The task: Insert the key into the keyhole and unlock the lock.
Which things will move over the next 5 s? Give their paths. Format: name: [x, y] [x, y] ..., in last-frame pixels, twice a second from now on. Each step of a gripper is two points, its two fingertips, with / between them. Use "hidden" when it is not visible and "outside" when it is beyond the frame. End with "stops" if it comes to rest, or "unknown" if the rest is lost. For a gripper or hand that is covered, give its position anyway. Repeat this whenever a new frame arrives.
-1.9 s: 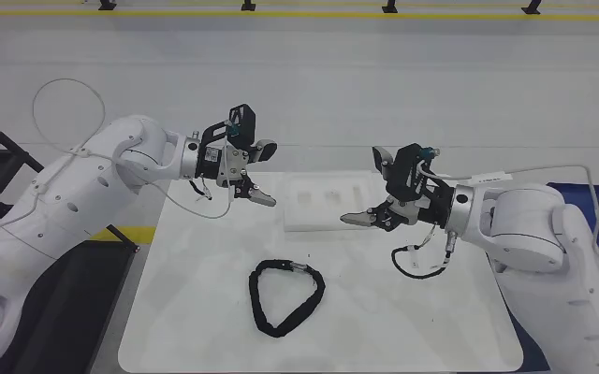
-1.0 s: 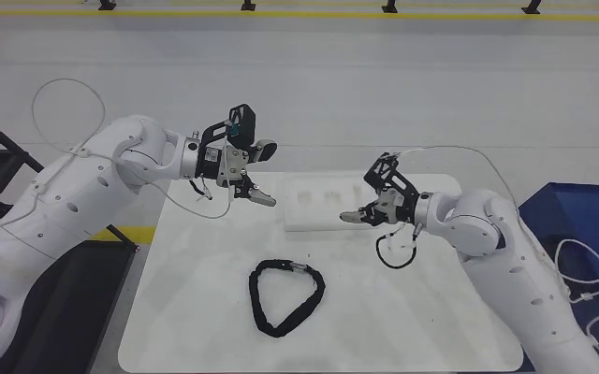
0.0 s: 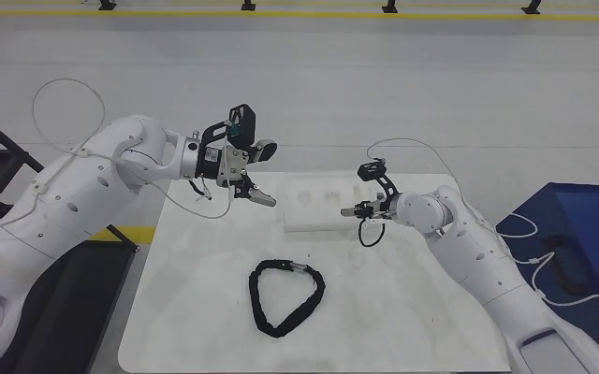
silver key: hidden hidden hidden [358, 216] [362, 212] [362, 207] [368, 214] [378, 215] stops
robot's left gripper: [275, 148]/[275, 206] [275, 148]/[275, 206] [275, 148]/[275, 206] [275, 148]/[275, 206] [275, 148]/[275, 206] [275, 148]/[275, 206] [275, 148]/[275, 206] [275, 148]/[275, 206] [276, 162]/[277, 219] [274, 208]/[272, 261] [286, 222]/[280, 276]
robot's right gripper: [340, 214]/[376, 203] [340, 216]/[375, 204] [341, 222]/[376, 209] [352, 219]/[365, 216] [361, 212]/[361, 212] [360, 203]/[361, 202] [365, 209]/[366, 209] [382, 211]/[382, 211] stops

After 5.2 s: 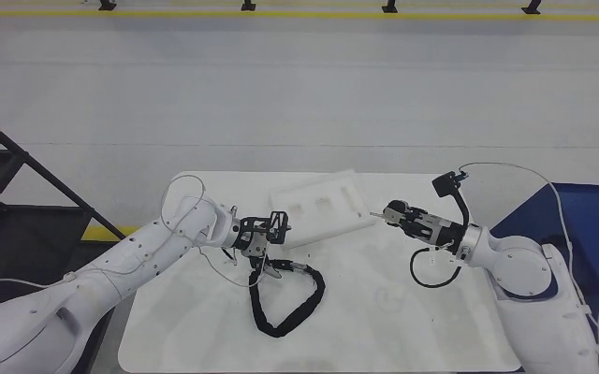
silver key: [380, 215] [380, 215] [380, 215] [380, 215] [380, 215] [380, 215] [380, 215] [385, 223] [389, 232] [394, 240] [395, 246]
black sleeved chain lock: [286, 296] [286, 296] [286, 296] [286, 296] [286, 296] [286, 296] [290, 294] [312, 281] [333, 269] [355, 256] [357, 251]
robot's left gripper: [288, 227]/[279, 279] [287, 229]/[279, 281] [295, 239]/[278, 291] [303, 245]/[282, 293] [302, 256]/[291, 281] [304, 258]/[296, 277] [308, 259]/[307, 261] [327, 253]/[326, 255] [356, 238]/[355, 240] [368, 235]/[368, 237] [369, 232]/[369, 234]
robot's right gripper: [382, 211]/[382, 211] [382, 211]/[382, 211] [382, 211]/[382, 211] [382, 211]/[382, 211] [382, 211]/[382, 211] [382, 211]/[382, 211] [382, 211]/[382, 211] [373, 234]/[374, 234] [388, 238]/[388, 238] [393, 235]/[394, 235] [397, 238]/[397, 237]

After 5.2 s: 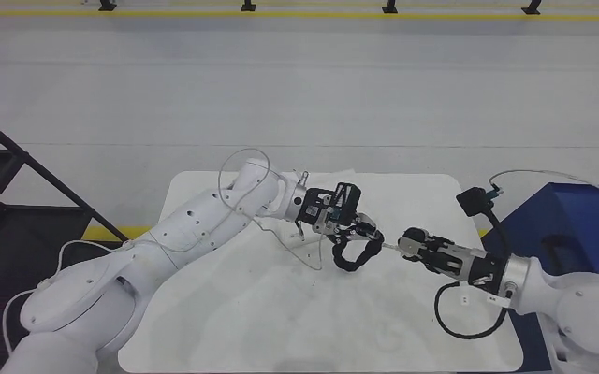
silver key: [396, 248] [393, 245] [392, 243] [391, 242] [389, 244] [389, 246] [384, 240] [380, 229] stops
black sleeved chain lock: [358, 249] [360, 252] [360, 254] [356, 254] [356, 255] [358, 256] [355, 256] [347, 252] [345, 252] stops
robot's left gripper: [375, 232]/[374, 234] [381, 237]/[380, 239] [378, 240]/[377, 242] [376, 239]/[375, 241] [378, 239]/[377, 241] [380, 240]/[379, 242] [378, 241]/[377, 243] [363, 227]/[362, 228] [364, 227]/[364, 229] [363, 228]/[363, 229] [369, 231]/[369, 232]
robot's right gripper: [396, 241]/[397, 241] [394, 240]/[395, 240] [393, 238]/[394, 238] [393, 236]/[393, 235] [388, 236]/[389, 235] [385, 232]/[385, 232] [379, 223]/[397, 222] [376, 250]/[412, 221] [374, 289]/[403, 238] [374, 279]/[407, 225] [356, 287]/[388, 226]

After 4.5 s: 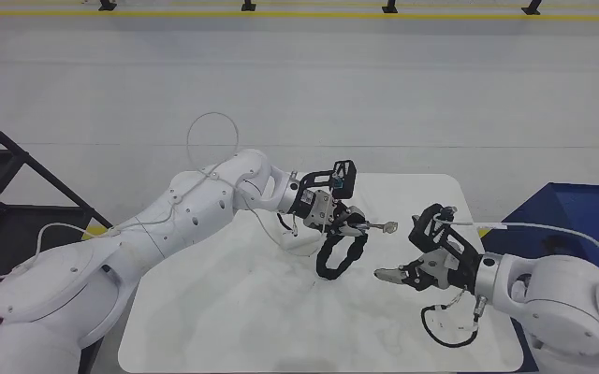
black sleeved chain lock: [342, 252] [342, 253] [342, 254] [342, 255] [342, 256] [341, 257] [340, 258] [341, 256] [344, 249] [353, 246] [358, 247]
robot's left gripper: [363, 228]/[363, 229] [369, 231]/[369, 232] [365, 230]/[365, 231] [364, 235]/[364, 236] [364, 237]/[364, 239] [364, 236]/[364, 238] [365, 236]/[365, 237] [365, 235]/[365, 236] [366, 226]/[366, 228] [374, 223]/[374, 225] [381, 226]/[381, 228]
robot's right gripper: [374, 279]/[407, 225] [356, 287]/[388, 226] [372, 276]/[402, 213] [376, 266]/[393, 213] [378, 246]/[388, 218] [374, 241]/[374, 240] [372, 240]/[373, 239] [378, 235]/[381, 231] [382, 264]/[410, 224] [368, 273]/[393, 226] [363, 244]/[376, 225]

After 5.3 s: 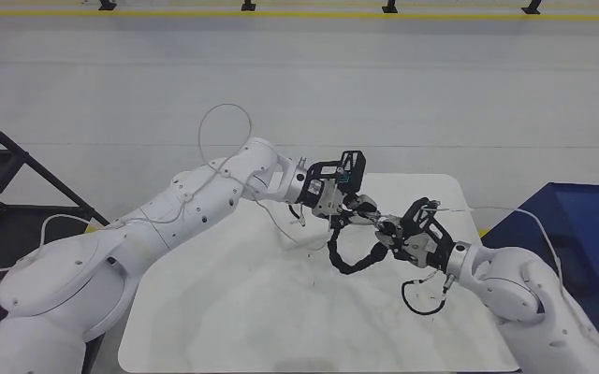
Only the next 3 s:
silver key: [384, 218] [374, 244] [370, 272] [371, 293] [376, 305] stops
black sleeved chain lock: [358, 244] [367, 256] [366, 272] [364, 277] stops
robot's left gripper: [375, 215]/[375, 217] [357, 238]/[357, 239] [354, 268]/[354, 270] [363, 230]/[358, 278] [344, 162]/[339, 223] [315, 124]/[313, 187] [300, 115]/[301, 177]
robot's right gripper: [375, 233]/[376, 232] [401, 238]/[403, 235] [392, 255]/[411, 231] [388, 261]/[418, 221] [382, 246]/[401, 196] [384, 197]/[397, 141] [384, 177]/[396, 121]

